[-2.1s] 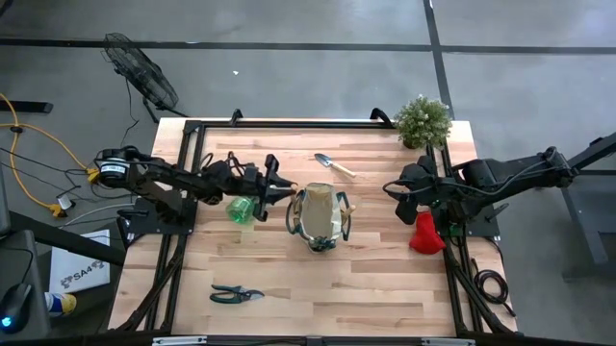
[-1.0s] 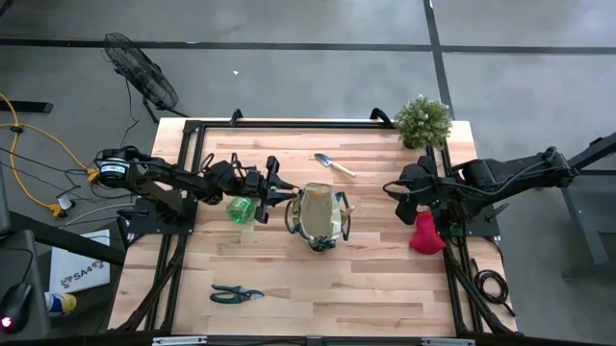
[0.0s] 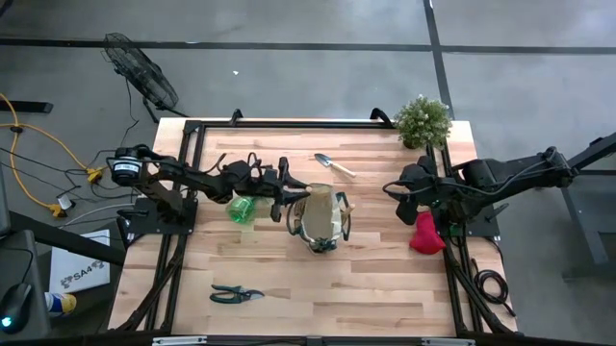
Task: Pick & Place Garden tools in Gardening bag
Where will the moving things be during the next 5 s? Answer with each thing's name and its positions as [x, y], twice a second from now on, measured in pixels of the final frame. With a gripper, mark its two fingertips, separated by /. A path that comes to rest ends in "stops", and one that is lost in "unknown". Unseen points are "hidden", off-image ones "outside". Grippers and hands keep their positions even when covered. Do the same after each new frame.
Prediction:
robot's left gripper: [312, 188]/[311, 195] [312, 185]/[311, 193] [306, 170]/[306, 177] [304, 164]/[305, 170] [296, 158]/[298, 165] [284, 139]/[286, 145] [279, 131]/[280, 137] [277, 132]/[278, 138] stops
robot's right gripper: [389, 194]/[394, 184] [392, 196]/[397, 186] [388, 191]/[393, 182] [366, 173]/[371, 165] [352, 169]/[358, 163] [345, 163]/[351, 156] [338, 157]/[345, 151] [337, 165]/[343, 160] [336, 169]/[344, 160] [344, 177]/[352, 168] [349, 178]/[355, 169]

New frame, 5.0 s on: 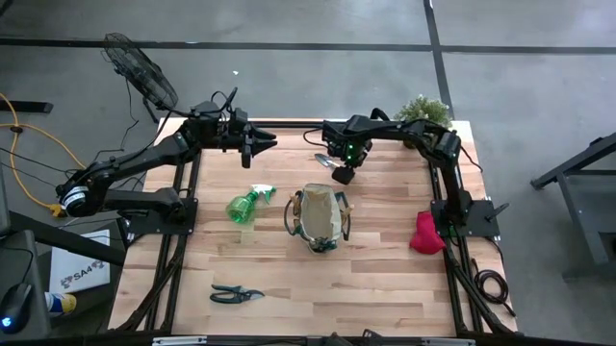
small trowel with wooden handle: [335, 165] [335, 165] [335, 165] [335, 165] [335, 165] [336, 164] [335, 141] [313, 119] [300, 120] stops
robot's left gripper: [276, 137]/[277, 142] [277, 138]/[277, 143] [277, 137]/[277, 143] [277, 137]/[277, 143] [277, 138]/[277, 143] [277, 138]/[277, 143] [278, 135]/[278, 142] [286, 134]/[288, 143] [286, 134]/[287, 139] [295, 138]/[295, 141] [300, 141]/[300, 143]
robot's right gripper: [349, 178]/[355, 169] [352, 179]/[357, 172] [353, 179]/[357, 172] [350, 178]/[354, 171] [353, 177]/[356, 171] [352, 178]/[354, 176] [346, 161]/[348, 160] [319, 147]/[320, 148] [304, 145]/[305, 146] [302, 148]/[303, 149] [299, 150]/[300, 151]

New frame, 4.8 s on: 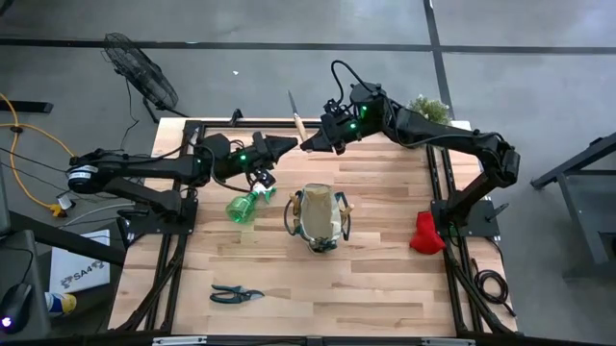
small trowel with wooden handle: [299, 121] [302, 122] [300, 124] [297, 127] [296, 128] [296, 128] [293, 128] [287, 125] [281, 145] [274, 175] [270, 205]
robot's left gripper: [299, 141]/[299, 143] [301, 140]/[301, 142] [302, 143]/[301, 145] [303, 146]/[302, 148] [302, 147]/[302, 148] [302, 146]/[302, 147] [299, 138]/[299, 140] [291, 130]/[292, 133] [281, 135]/[282, 139] [272, 173]/[272, 177] [270, 204]/[269, 208]
robot's right gripper: [301, 147]/[302, 148] [295, 153]/[295, 154] [294, 156]/[295, 157] [294, 157]/[295, 158] [295, 159]/[296, 160] [296, 160]/[297, 163] [302, 164]/[303, 168] [317, 145]/[317, 147] [338, 139]/[339, 135] [350, 143]/[351, 138] [354, 143]/[354, 138]

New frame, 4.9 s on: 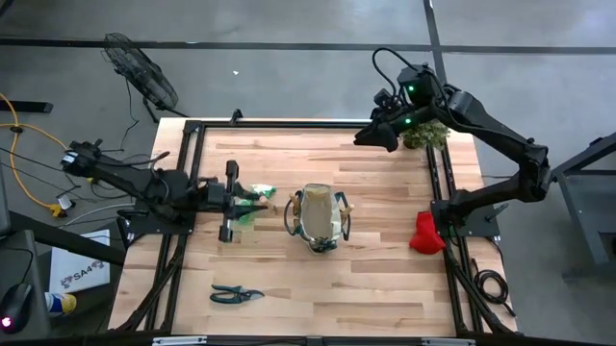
small trowel with wooden handle: [269, 204] [273, 207] [286, 218] [293, 222] stops
robot's left gripper: [269, 200]/[269, 204] [272, 203]/[272, 207] [286, 214]/[287, 218] [294, 219]/[294, 222] [300, 214]/[300, 217] [300, 219]/[300, 222] [300, 219]/[300, 222] [301, 218]/[301, 224] [301, 218]/[302, 224] [301, 217]/[302, 225] [296, 211]/[297, 225]

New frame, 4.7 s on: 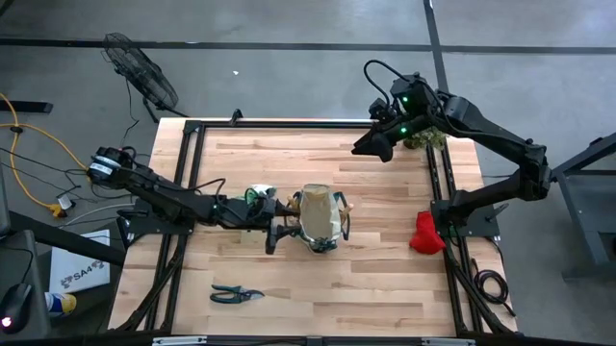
robot's left gripper: [301, 214]/[302, 228] [285, 219]/[284, 234] [255, 253]/[252, 266] [245, 272]/[243, 283] [238, 281]/[236, 296] [240, 285]/[236, 300] [241, 287]/[237, 299] [240, 289]/[237, 300] [242, 288]/[239, 299] [240, 293]/[239, 294] [240, 293]/[240, 293]
robot's right gripper: [352, 152]/[354, 147] [359, 157]/[362, 151] [363, 168]/[365, 160] [382, 181]/[386, 171] [391, 185]/[395, 174] stops

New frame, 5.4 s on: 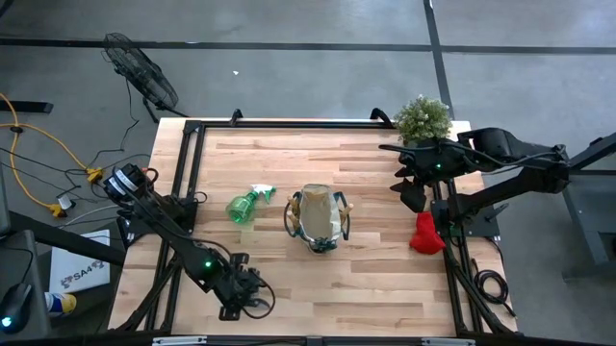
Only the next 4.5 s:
green-handled pruning shears: [244, 301] [260, 301] [261, 273] [269, 244] [264, 204] [273, 164] [284, 145] [294, 131] [310, 152] [310, 144]
robot's left gripper: [248, 293]/[248, 293] [258, 286]/[258, 286] [268, 265]/[268, 265] [276, 228]/[276, 228] [266, 185]/[266, 185] [281, 144]/[281, 144] [290, 122]/[290, 122] [303, 110]/[303, 110] [316, 118]/[316, 118] [321, 127]/[321, 127]
robot's right gripper: [391, 189]/[395, 177] [391, 189]/[395, 177] [390, 182]/[394, 170] [412, 179]/[414, 168] [412, 197]/[412, 186] [400, 200]/[399, 189] [382, 200]/[384, 189] [382, 205]/[383, 195] [383, 212]/[383, 202] [383, 212]/[383, 202]

